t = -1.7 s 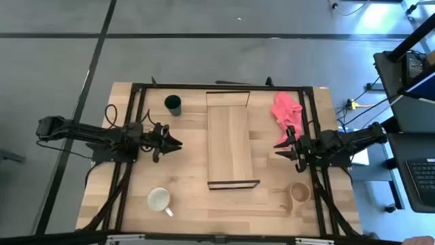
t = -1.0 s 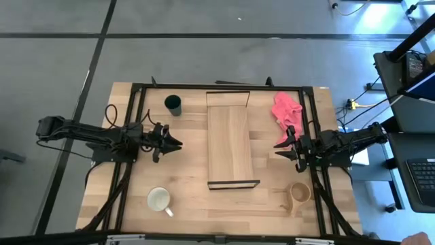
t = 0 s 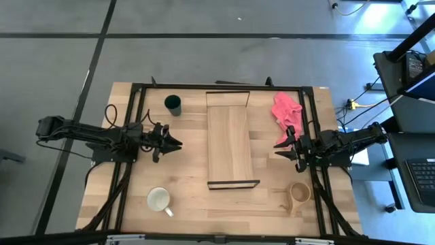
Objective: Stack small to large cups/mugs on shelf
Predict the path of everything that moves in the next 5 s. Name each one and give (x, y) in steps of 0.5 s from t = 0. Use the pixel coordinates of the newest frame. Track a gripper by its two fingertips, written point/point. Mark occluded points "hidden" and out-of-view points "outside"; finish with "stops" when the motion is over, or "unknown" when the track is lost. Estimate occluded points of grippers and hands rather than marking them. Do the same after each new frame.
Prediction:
robot's left gripper: (183, 145)/(182, 148) (183, 145)/(182, 148) (183, 145)/(182, 148) (183, 142)/(182, 146) (183, 141)/(182, 143) (183, 138)/(182, 139) (182, 129)/(182, 130) (182, 119)/(181, 120) (166, 133)/(167, 137) (151, 170)/(153, 174) (154, 180)/(156, 186)

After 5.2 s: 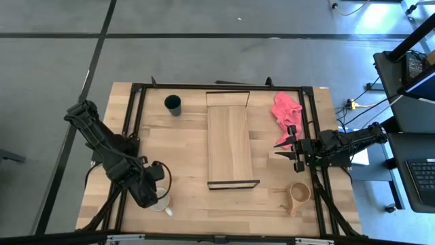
red and white mug: (160, 200) (160, 200) (160, 200) (160, 200) (163, 198) (168, 194) (172, 181) (181, 154) (203, 122) (224, 115) (227, 112)
robot's left gripper: (153, 182)/(155, 189) (154, 184)/(156, 191) (157, 185)/(159, 192) (157, 184)/(160, 190) (159, 184)/(161, 189) (162, 185)/(162, 186) (163, 175)/(163, 176) (171, 148)/(171, 148) (190, 110)/(191, 111) (218, 105)/(219, 105) (221, 103)/(221, 104)

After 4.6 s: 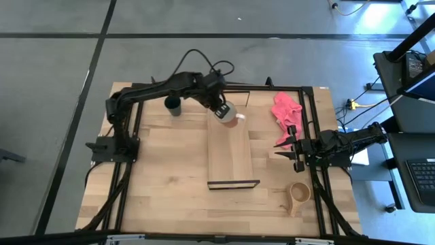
robot's left gripper: (220, 106)/(220, 106) (220, 102)/(220, 102) (219, 100)/(219, 100) (221, 102)/(221, 102) (220, 102)/(221, 102) (219, 102)/(220, 103) (220, 106)/(221, 107) (220, 105)/(222, 106) (220, 104)/(222, 106) (213, 100)/(214, 101) (213, 122)/(214, 124)
robot's right gripper: (275, 152)/(274, 148) (275, 152)/(274, 148) (280, 135)/(281, 131) (281, 134)/(282, 130) (279, 128)/(280, 124) (272, 116)/(274, 112) (261, 117)/(263, 114) (259, 117)/(261, 114) stops

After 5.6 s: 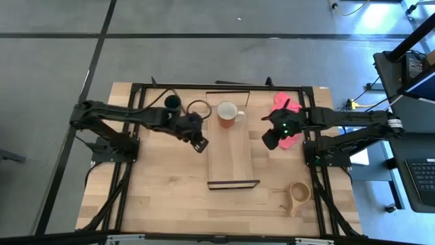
robot's left gripper: (202, 139)/(203, 140) (195, 152)/(197, 154) (194, 153)/(195, 154) (193, 153)/(195, 154) (195, 148)/(196, 149) (191, 133)/(192, 135) (175, 108)/(177, 110) (166, 96)/(168, 97) (164, 93)/(166, 94) (167, 94)/(171, 96) (168, 95)/(171, 98)
robot's right gripper: (263, 140)/(266, 137) (257, 156)/(260, 154) (252, 161)/(254, 160) (247, 162)/(249, 161) (248, 152)/(250, 150) (249, 116)/(251, 113) (254, 98)/(257, 95) (258, 101)/(260, 98) (260, 97)/(263, 96) stops

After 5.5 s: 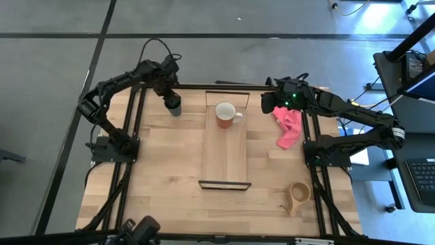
dark green cup: (173, 105) (174, 106) (176, 107) (179, 108) (183, 108) (200, 121) (214, 132) (223, 140) stops
robot's left gripper: (167, 97)/(170, 99) (168, 99)/(171, 101) (171, 101)/(172, 101) (173, 103)/(173, 103) (176, 102)/(176, 102) (192, 115)/(192, 115) (211, 127)/(211, 127) (216, 132)/(216, 132) stops
robot's right gripper: (261, 95)/(264, 94) (261, 95)/(264, 94) (261, 95)/(264, 94) (263, 95)/(266, 94) (272, 91)/(276, 91) (278, 86)/(281, 86) stops

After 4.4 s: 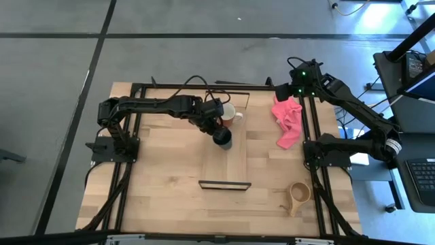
robot's left gripper: (216, 132)/(217, 132) (215, 132)/(216, 133) (215, 132)/(218, 133) (217, 130)/(219, 131) (212, 120)/(214, 121) (213, 123)/(215, 124) (206, 112)/(208, 114) (198, 102)/(199, 104) stops
robot's right gripper: (279, 89)/(282, 88) (279, 89)/(282, 88) (279, 89)/(282, 88) (279, 89)/(282, 88) (271, 117)/(272, 115) (292, 140)/(294, 137) (295, 148)/(298, 147) (285, 176)/(289, 176) (287, 187)/(291, 187) (289, 192)/(294, 192) (288, 194)/(292, 194)

